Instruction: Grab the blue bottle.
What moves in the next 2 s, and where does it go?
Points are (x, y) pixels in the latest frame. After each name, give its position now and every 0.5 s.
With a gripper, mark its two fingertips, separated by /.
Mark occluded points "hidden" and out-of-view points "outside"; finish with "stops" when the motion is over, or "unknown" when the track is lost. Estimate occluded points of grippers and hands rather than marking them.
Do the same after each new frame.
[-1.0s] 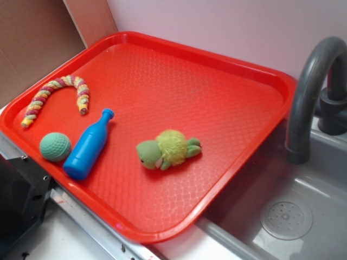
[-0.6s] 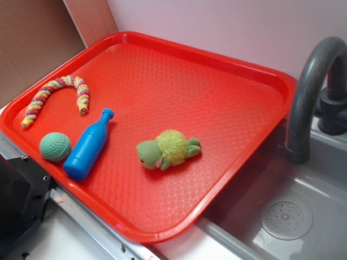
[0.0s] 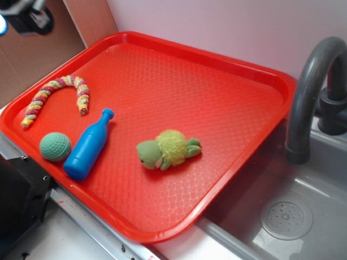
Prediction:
robot's right gripper: (8, 35)/(45, 33) (54, 75)/(89, 78) (78, 121)/(109, 130) (81, 144)/(111, 155) (88, 147)/(112, 157)

